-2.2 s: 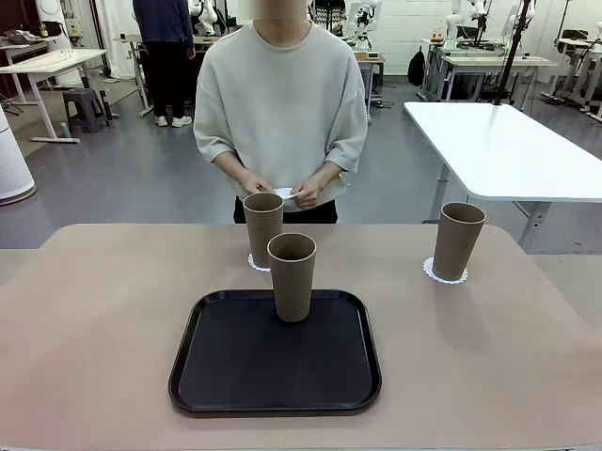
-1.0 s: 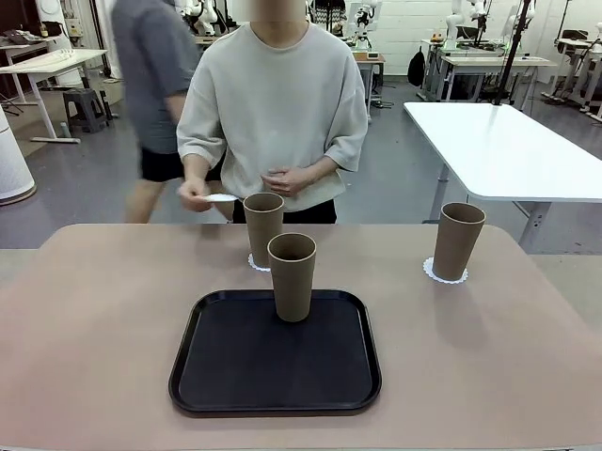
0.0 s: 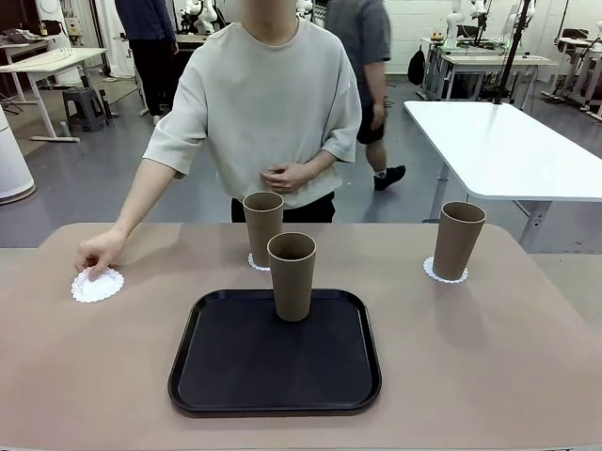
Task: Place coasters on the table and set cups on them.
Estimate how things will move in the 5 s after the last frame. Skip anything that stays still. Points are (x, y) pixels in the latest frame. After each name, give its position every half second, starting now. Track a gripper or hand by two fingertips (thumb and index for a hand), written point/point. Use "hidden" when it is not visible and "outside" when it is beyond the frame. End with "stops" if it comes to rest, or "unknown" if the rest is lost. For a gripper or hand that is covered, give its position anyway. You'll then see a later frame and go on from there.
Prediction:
hand on the left: (92, 278)/(79, 271) (107, 250)/(90, 247) (161, 228)/(149, 229) (214, 205)/(208, 211) (268, 183)/(266, 194) (268, 193)/(267, 205) (246, 215)/(243, 227) (236, 225)/(234, 238) stops
hand on the right: (268, 168)/(260, 175) (265, 169)/(257, 176) (263, 172)/(256, 178) (262, 175)/(256, 181) (260, 178)/(255, 183) (279, 194)/(275, 205) (323, 215)/(323, 228) (343, 225)/(345, 237) stops
robot's left gripper: outside outside outside outside outside (20, 181)/(11, 184) (136, 219)/(110, 206) (161, 250)/(140, 227) (160, 249)/(139, 227) (183, 248)/(167, 221) (240, 243)/(232, 212)

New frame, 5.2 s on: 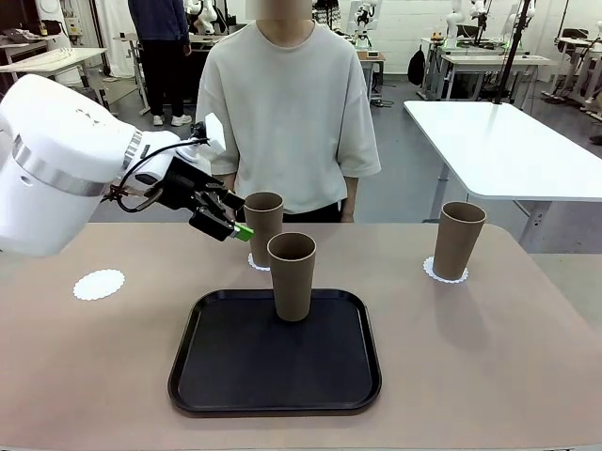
robot's left gripper: (250, 236)/(244, 206) (239, 253)/(240, 225) (240, 255)/(242, 227) (239, 259)/(243, 234) (241, 274)/(254, 250) (249, 278)/(262, 252) (256, 283)/(268, 257) (261, 291)/(272, 264) (269, 297)/(279, 269) (275, 298)/(284, 271) (279, 298)/(288, 271)

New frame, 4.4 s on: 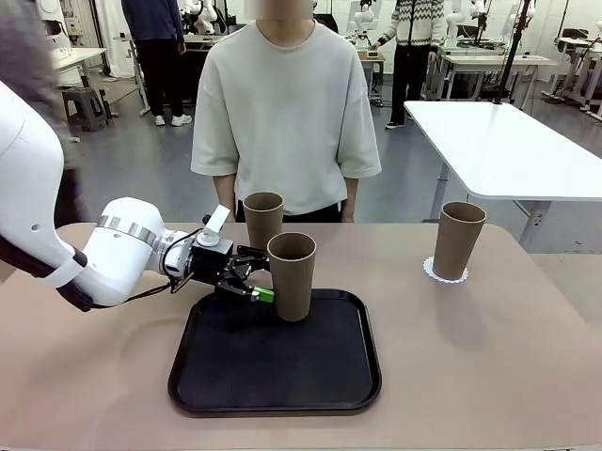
brown paper cup: (292, 276) (292, 276) (292, 276) (293, 277) (294, 277) (275, 255) (244, 219) (215, 189) (200, 185) (153, 177) (86, 173)
robot's left gripper: (274, 297)/(283, 270) (277, 298)/(287, 271) (286, 301)/(296, 273) (299, 300)/(306, 281) (305, 294)/(307, 288) (294, 298)/(304, 275) (253, 254)/(265, 232) (222, 220)/(236, 198) (224, 223)/(239, 200) (154, 200)/(172, 178) (85, 195)/(99, 178)

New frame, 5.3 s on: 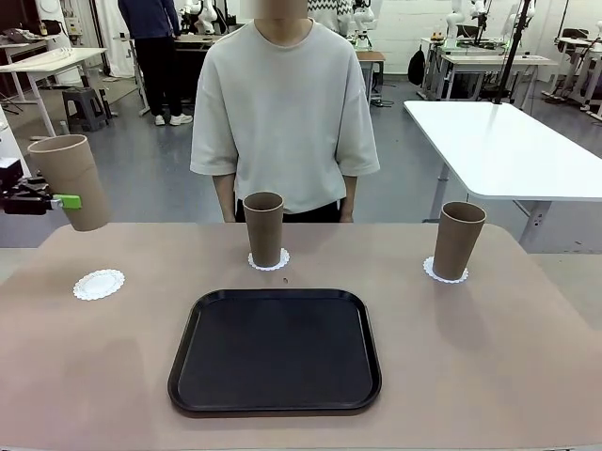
brown paper cup: (72, 180) (76, 195) (79, 203) (81, 206) (79, 215) (76, 226) (77, 233) (78, 239) (80, 244) (81, 248) (81, 250)
robot's left gripper: (81, 201)/(94, 185) (82, 222)/(95, 205) (86, 224)/(97, 207) (86, 225)/(97, 208) (86, 235)/(101, 217) (78, 250)/(96, 229) (83, 257)/(100, 237) (81, 261)/(98, 241) (83, 265)/(101, 245) (84, 268)/(101, 248) (85, 270)/(102, 251)

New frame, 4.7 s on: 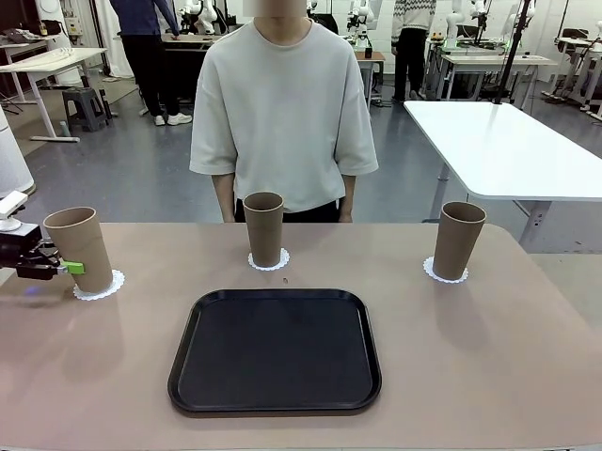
robot's left gripper: (84, 268)/(101, 249) (85, 271)/(102, 252) (82, 274)/(102, 252) (82, 279)/(103, 256) (79, 284)/(101, 261) (70, 290)/(93, 267) (44, 285)/(67, 260) outside/(10, 230) outside outside (10, 229)/(8, 208)

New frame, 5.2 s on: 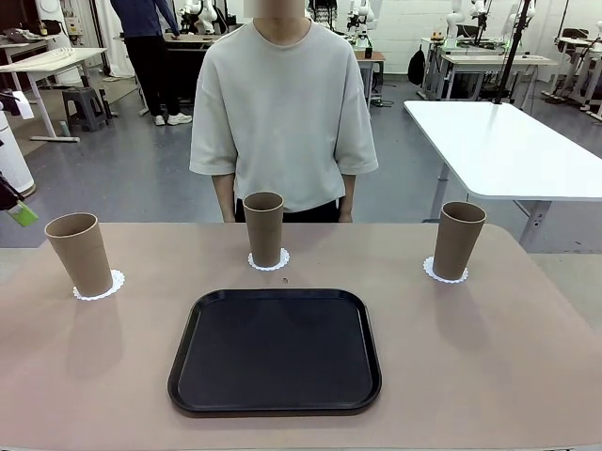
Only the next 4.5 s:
robot's left gripper: (29, 222)/(19, 204) (30, 222)/(20, 204) (30, 222)/(20, 204) (41, 233)/(17, 231) outside outside outside outside stops

